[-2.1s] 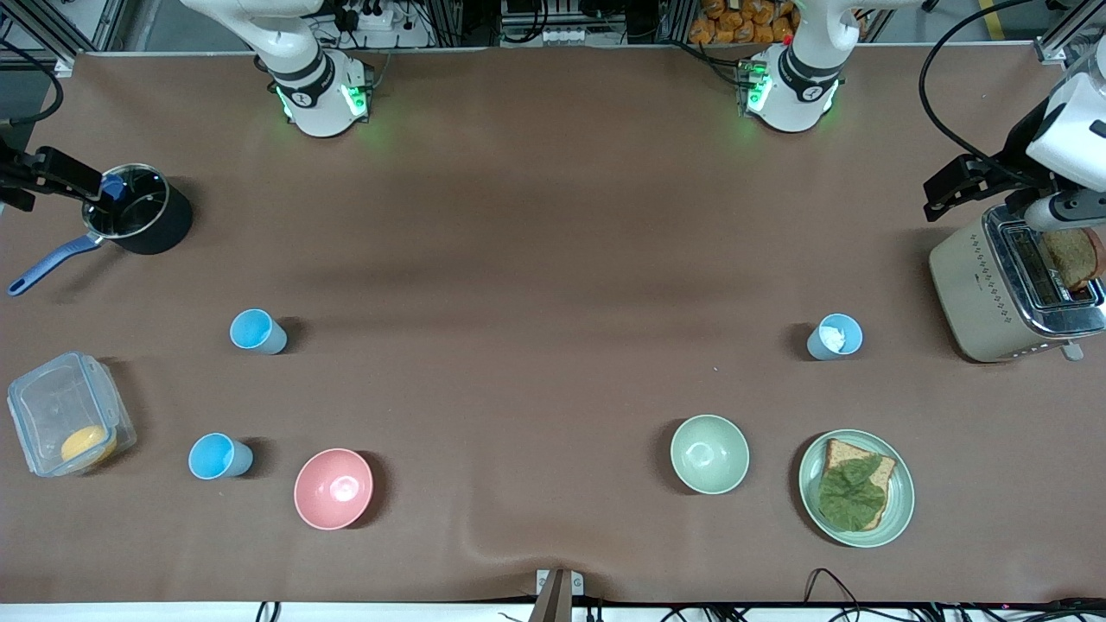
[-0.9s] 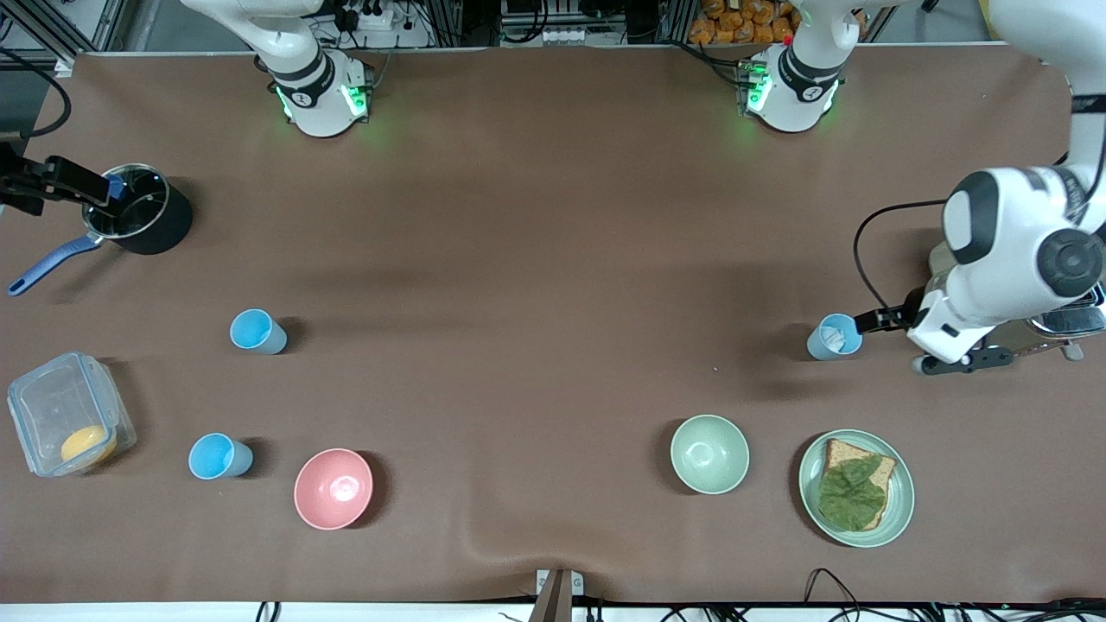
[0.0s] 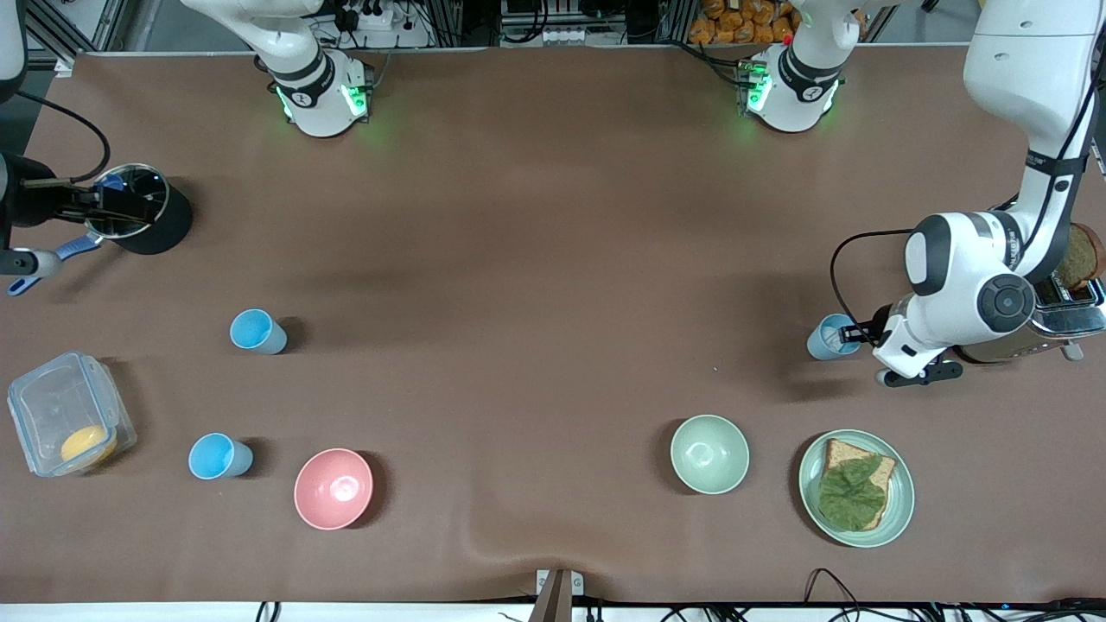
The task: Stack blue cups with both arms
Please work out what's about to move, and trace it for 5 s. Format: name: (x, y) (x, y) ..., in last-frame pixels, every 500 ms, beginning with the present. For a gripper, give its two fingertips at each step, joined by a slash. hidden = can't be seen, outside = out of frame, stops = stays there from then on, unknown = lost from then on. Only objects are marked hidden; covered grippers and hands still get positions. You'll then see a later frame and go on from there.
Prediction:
blue cup with white contents: (833, 337) (825, 342) (818, 359) (792, 353) (765, 341) (753, 336) (750, 334) (747, 332) (725, 325) (695, 315) (686, 313)
empty blue cup: (257, 332) (257, 332) (257, 332) (257, 332) (257, 332) (257, 332) (256, 329) (249, 321) (243, 315) stops
robot's left gripper: (844, 338)/(868, 334) (840, 342)/(841, 341) (841, 362)/(842, 362) (806, 358)/(808, 358) (775, 337)/(777, 336) (764, 331)/(766, 331) (767, 332)/(769, 332) (769, 335)/(771, 334) (729, 319)/(731, 319) (705, 310)/(707, 309) (701, 309)/(703, 309)
robot's right gripper: (87, 216)/(151, 216) (112, 237)/(169, 240) (124, 291)/(179, 294) (178, 332)/(226, 336) (212, 331)/(255, 335) (223, 327)/(250, 329) (240, 328)/(242, 328) (225, 315)/(227, 315) stops

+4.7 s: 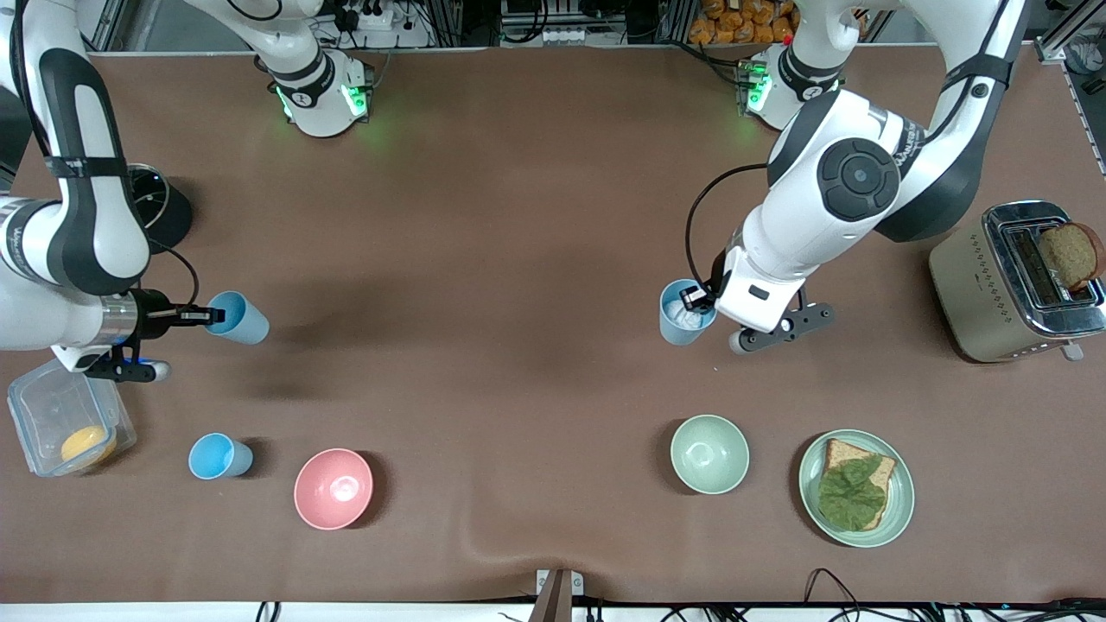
blue cup with white contents: (686, 313) (677, 311) (606, 300) (539, 289) (535, 292) (530, 299) stops
empty blue cup: (237, 316) (237, 316) (238, 318) (240, 319) (261, 317) (291, 313) (357, 304) (427, 293) (496, 290) (529, 290) (529, 292)
robot's left gripper: (702, 309)/(704, 308) (701, 310)/(703, 310) (648, 296)/(650, 295) (550, 283)/(551, 282) (541, 288)/(542, 287) (542, 299)/(558, 290) (537, 295)/(578, 270) (632, 305)/(677, 271) (797, 311)/(855, 290) (845, 299)/(906, 281) (879, 272)/(947, 261)
robot's right gripper: (220, 315)/(221, 315) (219, 315)/(221, 316) (219, 317)/(222, 317) (221, 317)/(223, 317) (232, 316)/(234, 316) (272, 307)/(275, 308) (340, 296)/(342, 297) (416, 282)/(418, 283) (505, 273)/(508, 274) (512, 280)/(514, 281) (512, 280)/(514, 281)

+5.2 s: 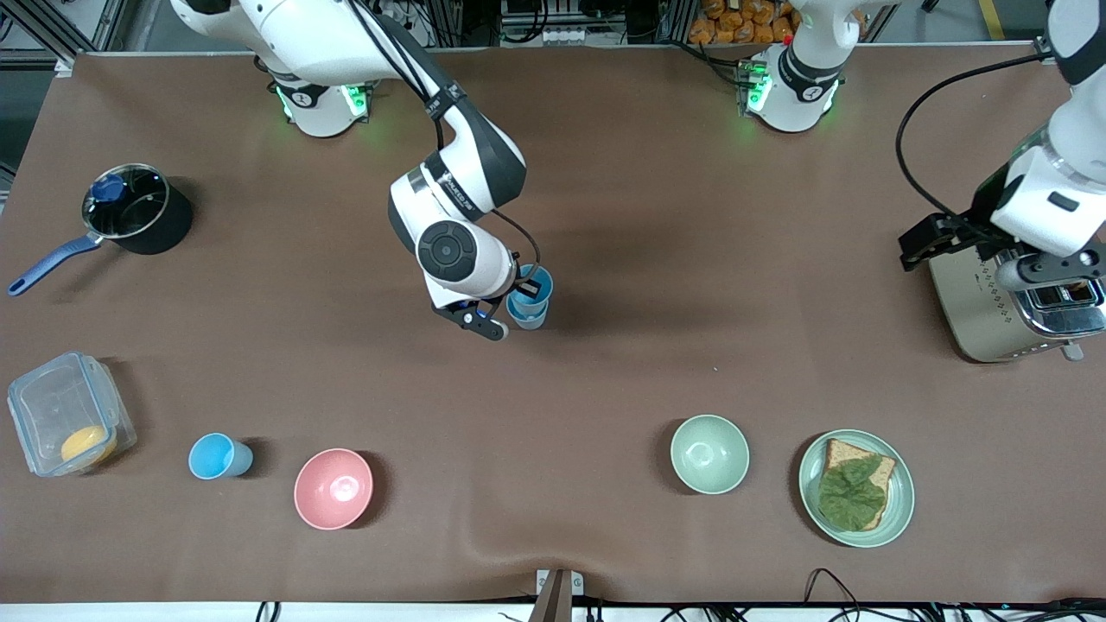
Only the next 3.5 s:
robot's left gripper: (907, 266)/(977, 255) (910, 259)/(981, 249) (911, 259)/(981, 248) (909, 259)/(979, 248) (901, 245)/(970, 234) (908, 232)/(979, 221) (909, 231)/(981, 221) unknown
robot's right gripper: (514, 280)/(517, 281) (487, 281)/(518, 295) (350, 287)/(400, 304) (224, 287)/(278, 293) (122, 243)/(186, 236) (81, 215)/(151, 208) (75, 212)/(146, 207) unknown

